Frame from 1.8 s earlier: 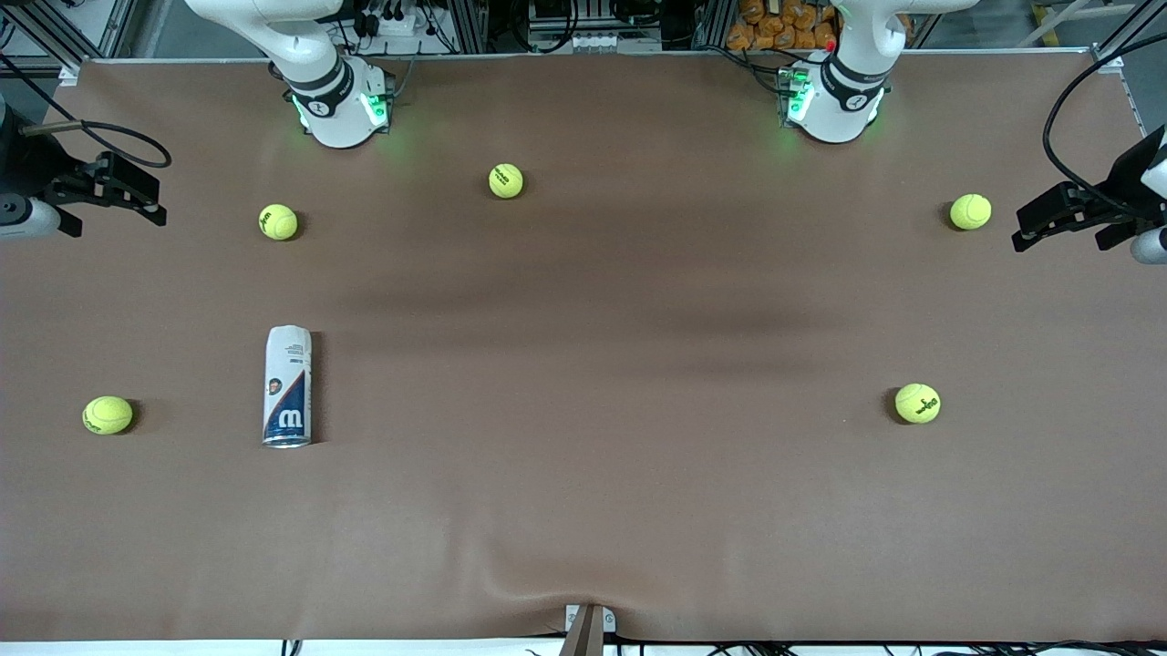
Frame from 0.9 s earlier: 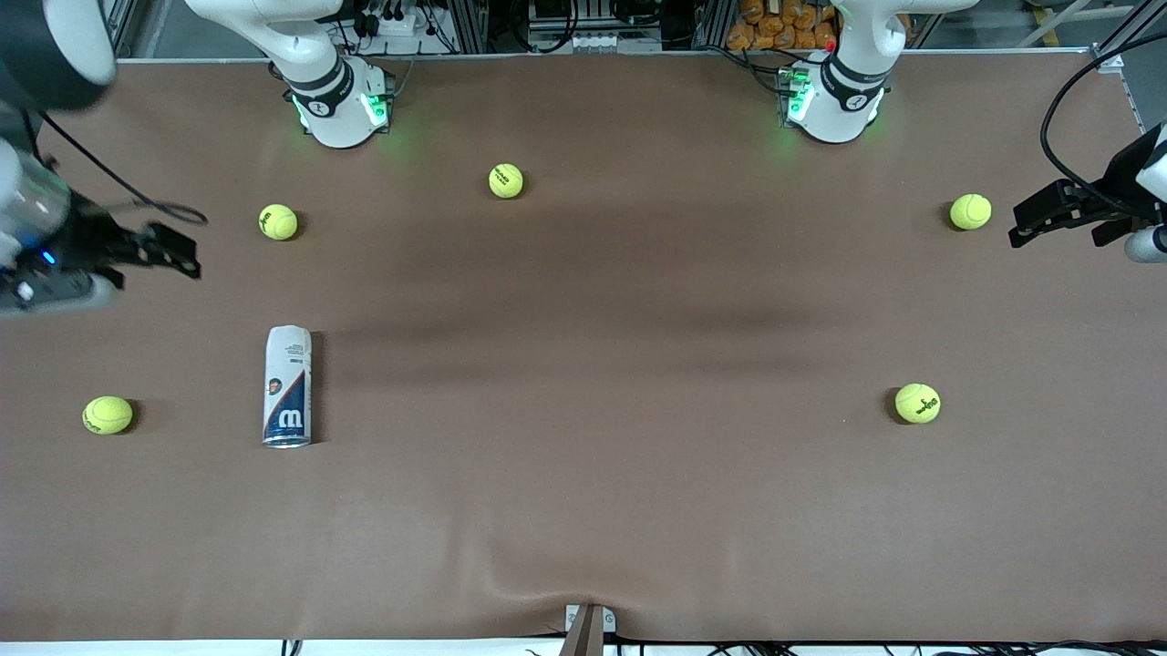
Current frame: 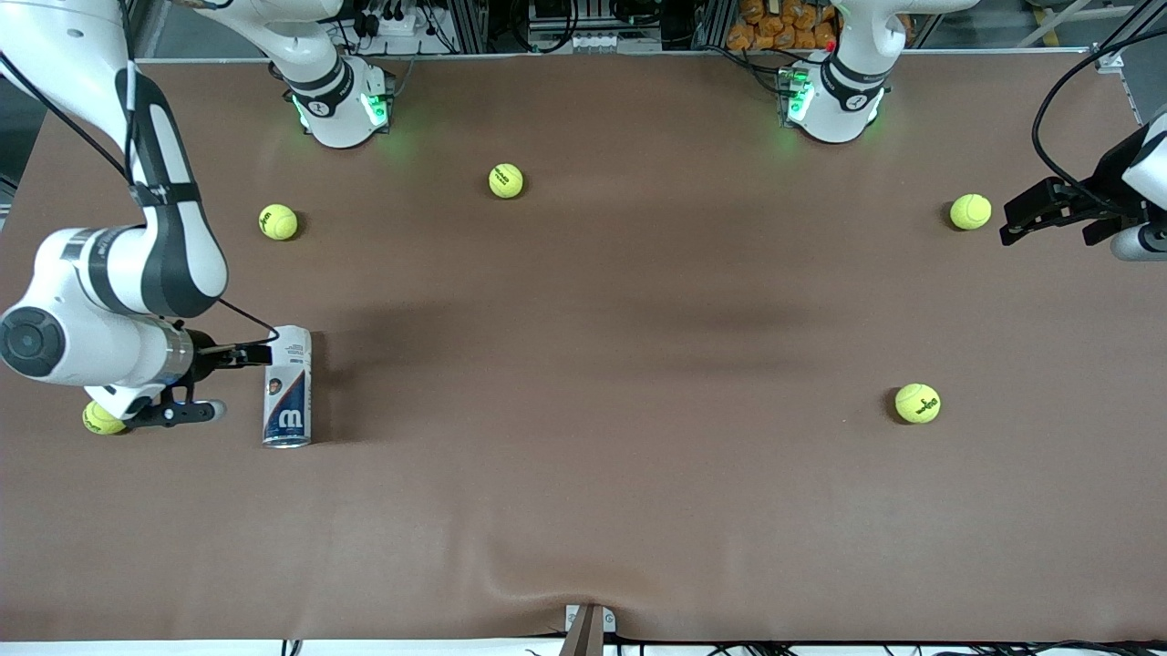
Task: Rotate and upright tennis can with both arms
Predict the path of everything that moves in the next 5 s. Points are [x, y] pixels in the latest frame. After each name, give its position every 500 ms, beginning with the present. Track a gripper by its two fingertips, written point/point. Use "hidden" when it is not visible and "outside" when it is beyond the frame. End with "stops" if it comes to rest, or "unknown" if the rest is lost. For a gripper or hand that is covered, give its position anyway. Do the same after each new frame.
white and blue tennis can: [288, 386] [288, 386] [288, 386] [287, 386] [302, 388] [345, 389] [445, 376] [543, 342] [578, 322] stops
robot's left gripper: [1007, 239]/[1083, 238] [1006, 238]/[1082, 237] [1005, 238]/[1082, 237] [1005, 238]/[1082, 237] [999, 237]/[1076, 237] [999, 237]/[1075, 237] [998, 237]/[1075, 237] [999, 237]/[1075, 237] [998, 237]/[1074, 237] [992, 237]/[1067, 238] [981, 239]/[1052, 240]
robot's right gripper: [214, 364]/[267, 359] [248, 367]/[297, 362] [261, 369]/[307, 365] [265, 370]/[309, 366] [270, 373]/[307, 369] [314, 375]/[352, 365] [409, 368]/[445, 344] [510, 346]/[533, 314] [563, 335]/[563, 300] [558, 344]/[556, 301] [541, 339]/[542, 294]

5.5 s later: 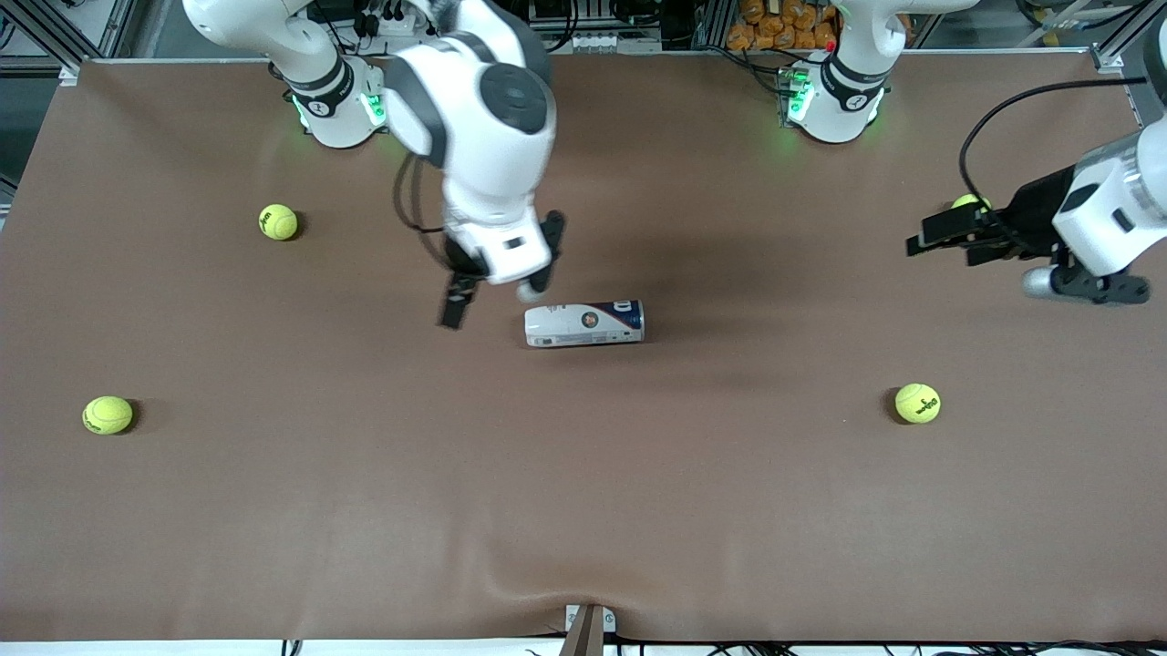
robot's left gripper: [908, 250]/[963, 258] [844, 276]/[885, 283] [786, 285]/[814, 293] [736, 293]/[761, 302] [700, 297]/[721, 306] [655, 306]/[674, 314] [645, 317]/[663, 325] [630, 314]/[647, 321] [627, 321]/[639, 326] [625, 324]/[633, 328] [621, 334]/[622, 335]
robot's right gripper: [450, 325]/[468, 274] [255, 365]/[314, 316] [85, 334]/[171, 294] [75, 309]/[159, 291] [99, 277]/[171, 274] [75, 241]/[149, 237] [62, 235]/[137, 234] [55, 230]/[130, 226] stops

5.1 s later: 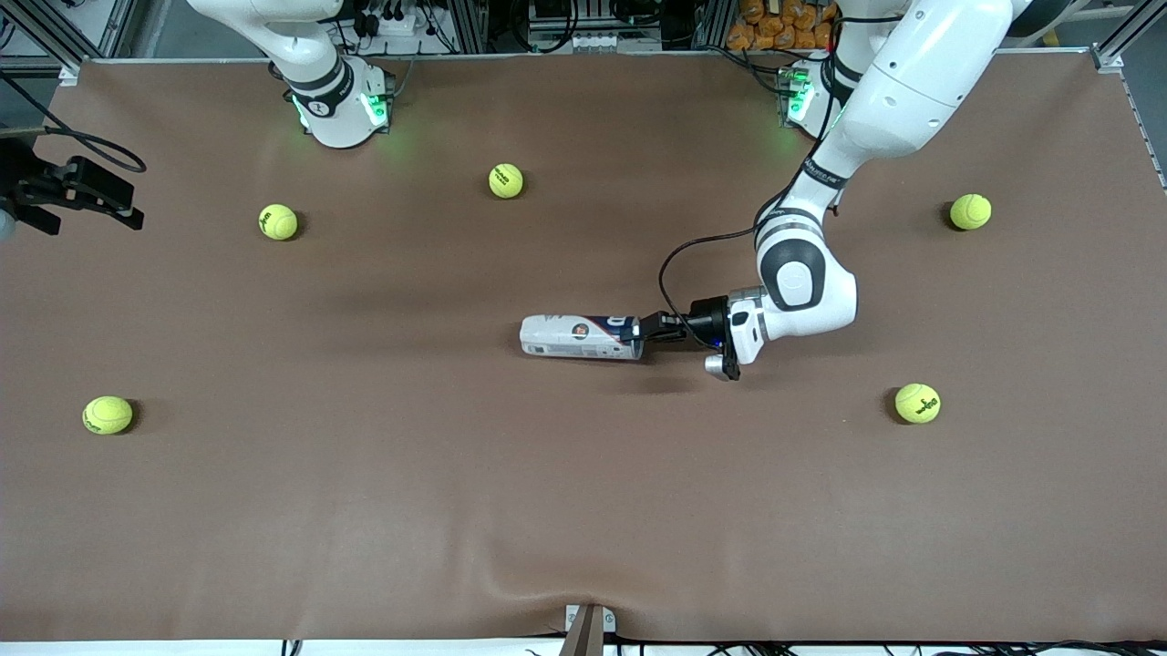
white and blue tennis can: [582, 337] [578, 325] [589, 312] [592, 284] [595, 271] [597, 260] [598, 258] [597, 266] [599, 269] stops
robot's left gripper: [620, 337]/[621, 337] [613, 326]/[614, 326] [603, 312]/[606, 312] [590, 282]/[593, 281] [595, 252]/[598, 251] [582, 252]/[585, 252] [575, 257]/[578, 256] [573, 268]/[576, 267] [572, 271]/[578, 269] [566, 272]/[581, 268] [553, 273]/[583, 263]

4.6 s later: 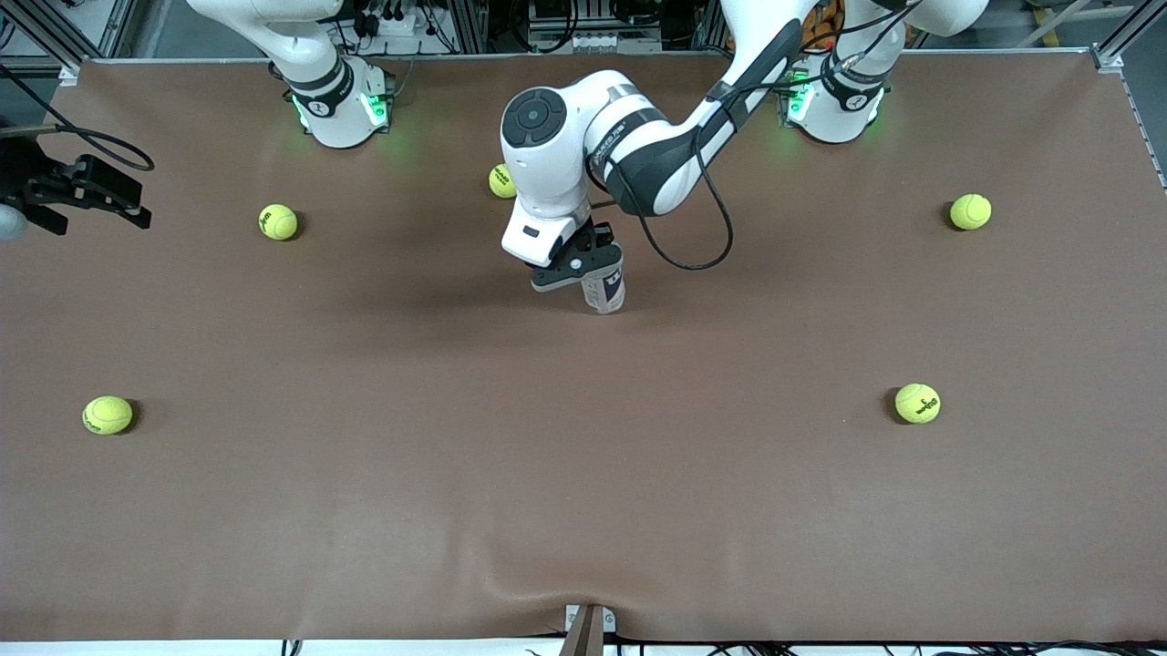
robot's left gripper: [565, 273]/[582, 267] [553, 273]/[583, 263] [540, 271]/[592, 254] [574, 293]/[632, 272] [663, 325]/[726, 301] [722, 339]/[789, 319] [832, 340]/[904, 323] [901, 308]/[979, 296] [913, 212]/[994, 201] [998, 222]/[1079, 216] [1000, 244]/[1071, 239]

